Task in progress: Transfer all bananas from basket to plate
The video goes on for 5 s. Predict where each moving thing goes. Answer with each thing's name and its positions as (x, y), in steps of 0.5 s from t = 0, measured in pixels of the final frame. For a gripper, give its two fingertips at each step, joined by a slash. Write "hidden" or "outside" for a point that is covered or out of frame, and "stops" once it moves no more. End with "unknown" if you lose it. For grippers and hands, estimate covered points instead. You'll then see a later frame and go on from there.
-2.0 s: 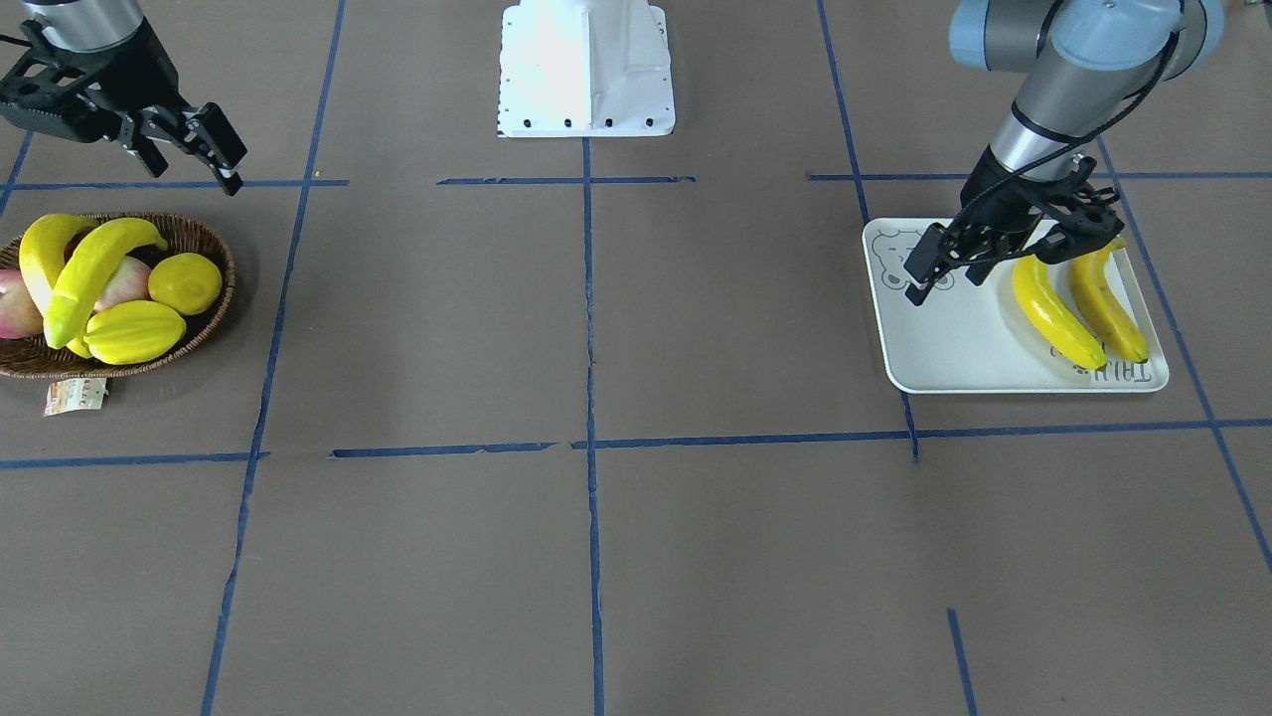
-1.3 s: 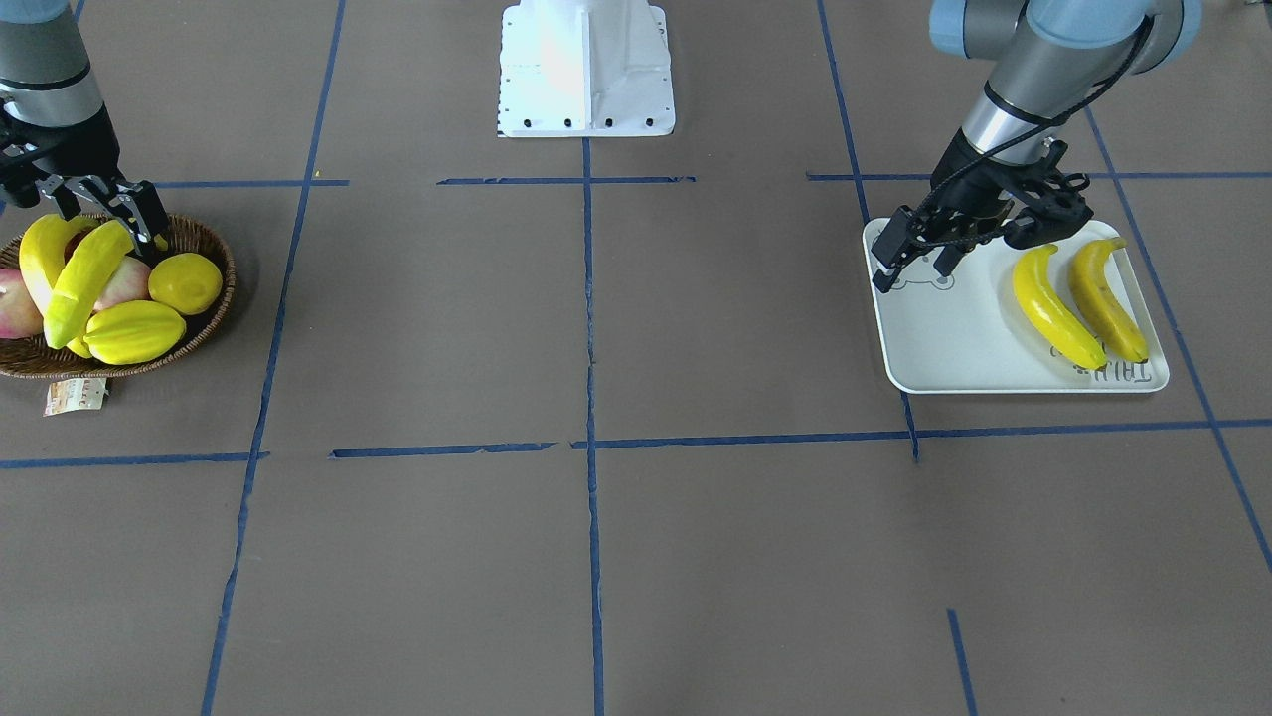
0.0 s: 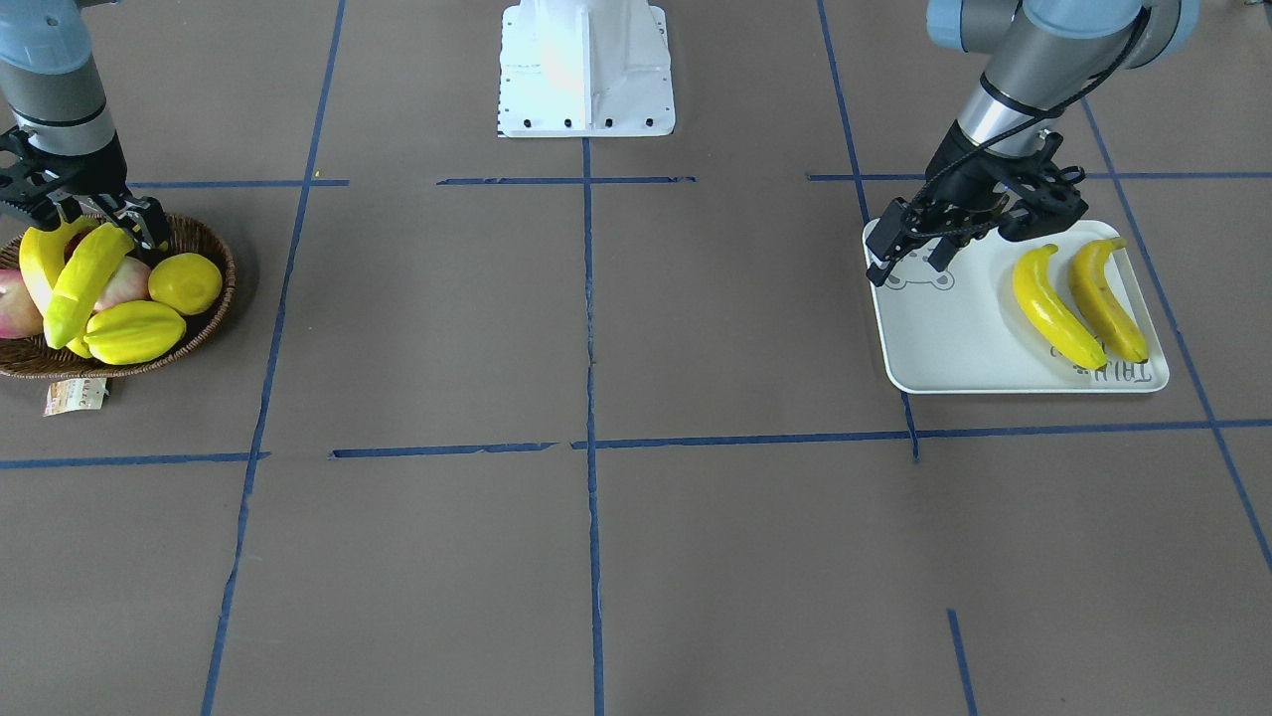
greenish-yellow banana: (88, 273) (65, 262) (42, 251) (133, 257) (316, 260) (412, 216) (508, 173) (587, 138) (605, 133) stops
robot's left gripper: (930, 268)/(874, 281) (929, 267)/(872, 280) (928, 264)/(871, 276) (904, 258)/(846, 267) (816, 240)/(753, 237) (727, 201)/(663, 185) (660, 161)/(598, 138) (634, 144)/(571, 119) (630, 144)/(567, 120) (616, 143)/(572, 126) (607, 142)/(582, 132)
robot's right gripper: (146, 252)/(78, 219) (134, 249)/(98, 232) (105, 230)/(74, 215) (133, 240)/(100, 229) (397, 214)/(363, 215) (535, 140)/(502, 148) (571, 114)/(538, 125) (587, 99)/(555, 111) (601, 89)/(569, 102) (602, 87)/(570, 101) (611, 80)/(566, 99)

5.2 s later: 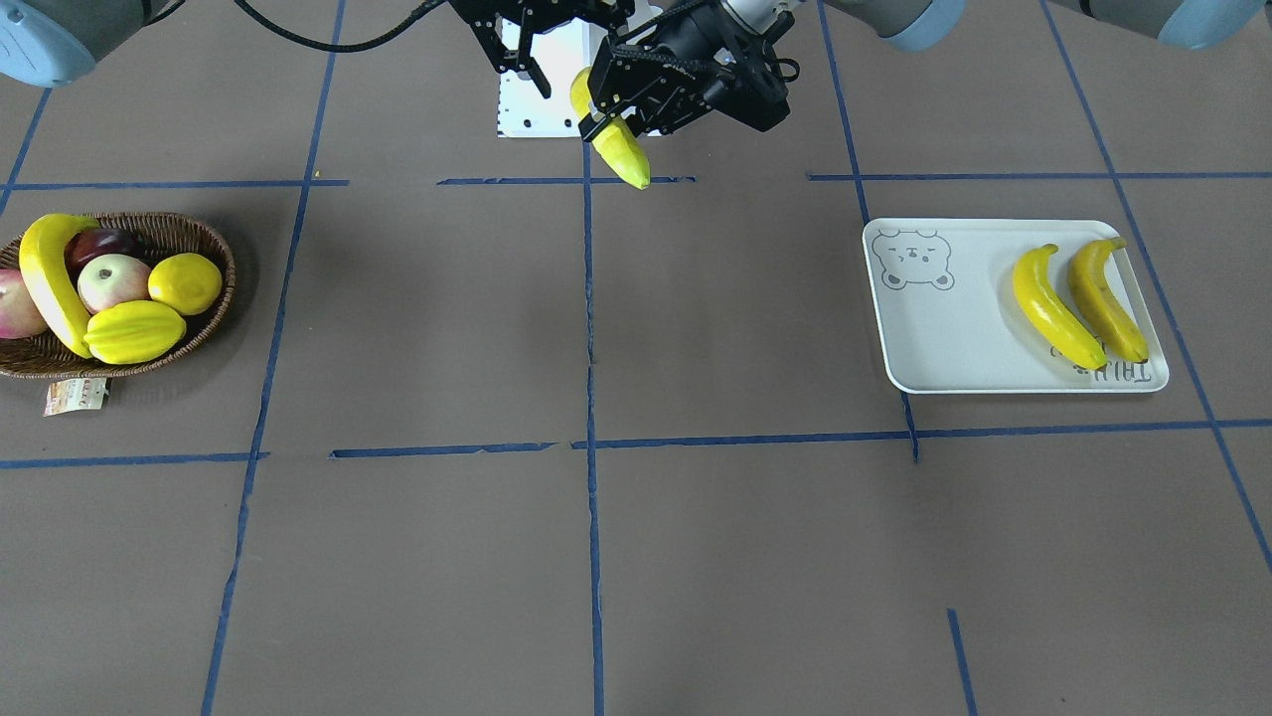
greenish-yellow banana: (612, 133) (690, 198) (788, 240) (902, 267) (983, 288) (998, 298) (1012, 308) stops
robot's left gripper: (610, 145)/(584, 135) (667, 201)/(641, 199) (810, 261)/(785, 267) (941, 284)/(916, 293) (995, 301)/(972, 313) (1018, 303)/(995, 315) (1037, 293)/(980, 323) (983, 271)/(920, 295) (907, 258)/(841, 281) (867, 248)/(802, 269) (861, 245)/(795, 266)
robot's right gripper: (620, 66)/(556, 94) (606, 36)/(531, 72) (554, 67)/(480, 95) (495, 123)/(420, 138) (494, 128)/(419, 141) (495, 127)/(420, 141) (480, 137)/(404, 148) (387, 155)/(306, 160) (258, 169)/(170, 173) (116, 220)/(37, 237) (48, 221)/outside

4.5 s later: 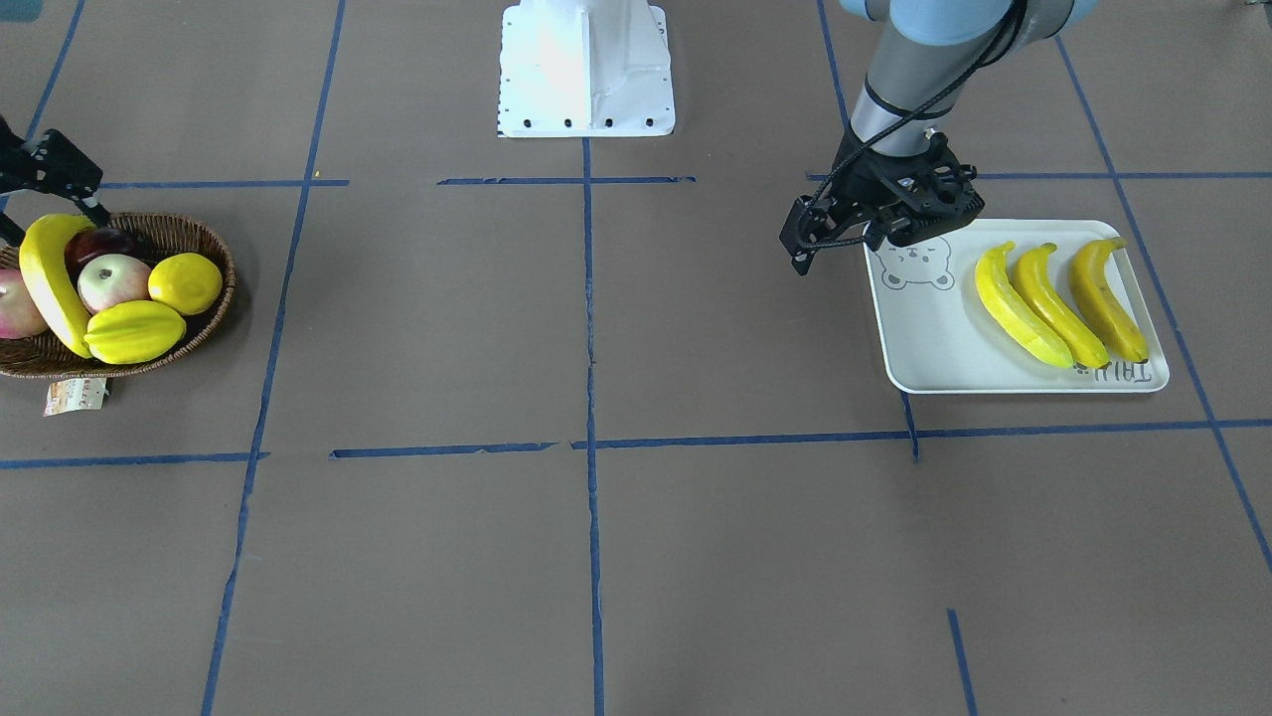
yellow banana with dark tip: (50, 280) (50, 280) (49, 280) (48, 280) (47, 279) (50, 283) (69, 303) (88, 323) (284, 310) (417, 290) (488, 267)
robot's left gripper: (867, 247)/(801, 269) (861, 245)/(795, 266) (859, 245)/(793, 266) (860, 246)/(794, 266) (860, 246)/(794, 267) (861, 246)/(795, 266) (862, 246)/(795, 267) (847, 244)/(780, 262) (793, 237)/(726, 248) (725, 240)/(666, 239) (681, 247)/(626, 239)
robot's right gripper: (113, 221)/(34, 238) (47, 221)/outside (47, 230)/outside (74, 228)/(7, 240) (69, 238)/(29, 246) (49, 229)/(21, 235) (2, 230)/outside (97, 264)/(65, 275) (288, 262)/(258, 273) (472, 217)/(444, 229) (559, 180)/(532, 193)

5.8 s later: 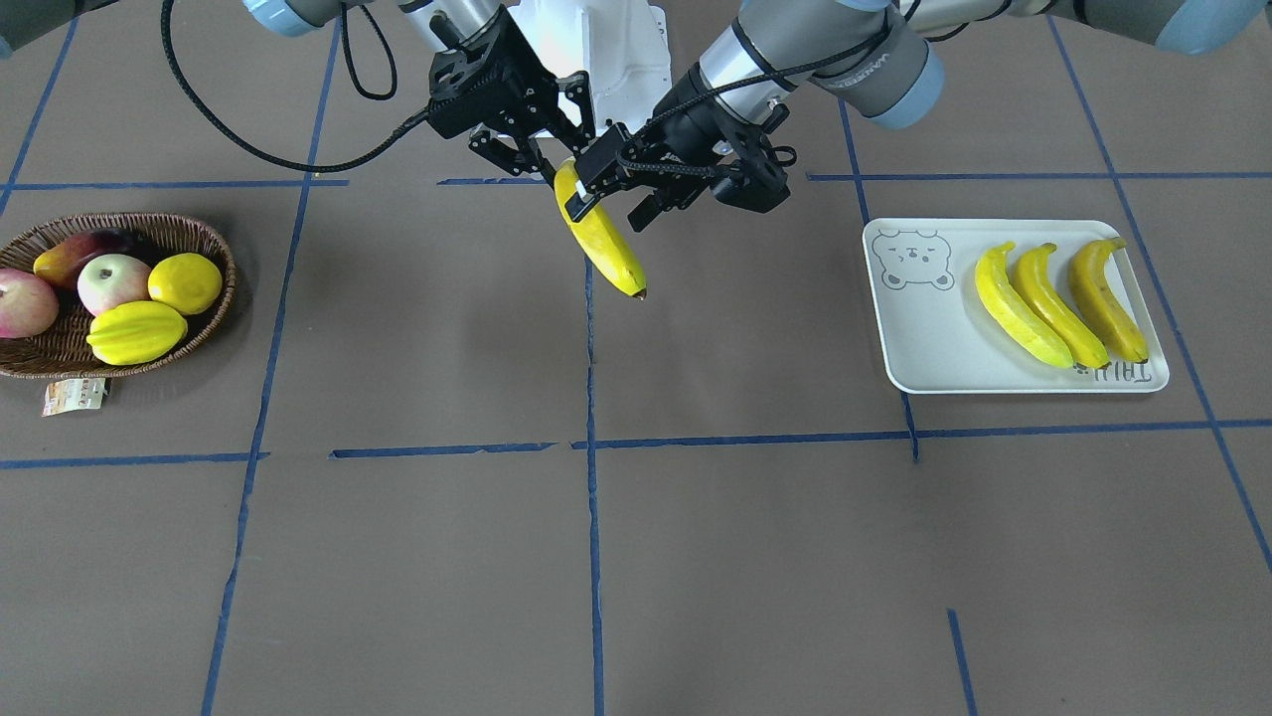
yellow banana with dark tip: (598, 231) (602, 229) (605, 227) (616, 236) (634, 249) (747, 264) (861, 279) (929, 292) (944, 300) stops
robot's left gripper: (629, 225)/(572, 215) (617, 226)/(563, 218) (600, 233)/(577, 230) (601, 236)/(581, 233) (627, 256)/(607, 255) (750, 290)/(730, 293) (881, 290)/(861, 295) (930, 296)/(910, 303) (961, 303)/(926, 317) (1041, 286)/(973, 305) (1165, 259)/(1087, 264)
robot's right gripper: (591, 176)/(563, 190) (593, 174)/(565, 188) (595, 170)/(567, 183) (605, 152)/(551, 180) (594, 133)/(525, 167) (565, 141)/(494, 170) (552, 152)/(482, 179) (538, 163)/(466, 186) (506, 168)/(432, 188) (376, 206)/(293, 224) (118, 265)/(22, 290)

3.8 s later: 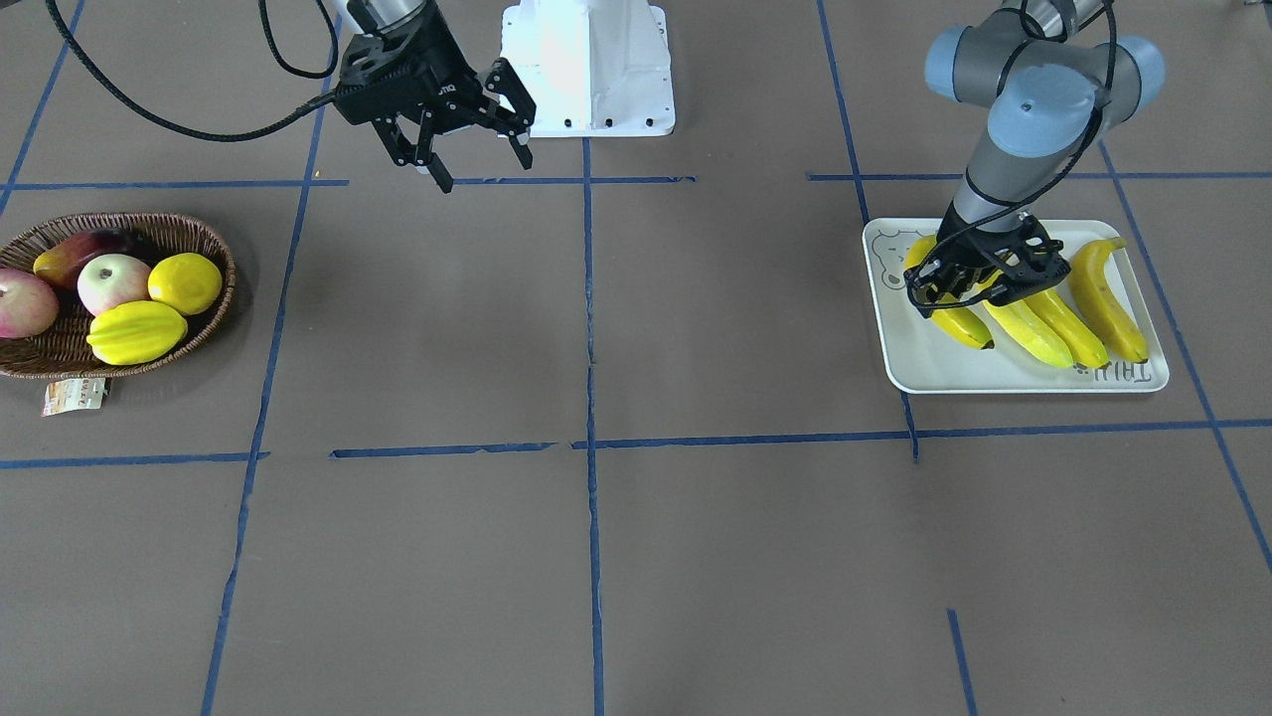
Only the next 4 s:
robot's left gripper: (944, 303)/(922, 311) (1006, 294)/(945, 315) (1110, 269)/(1035, 280) (1257, 241)/(1179, 240) outside/(1268, 207) outside stops
robot's right gripper: (525, 166)/(452, 188) (449, 185)/(371, 202) (217, 241)/(124, 261) outside outside outside outside outside outside

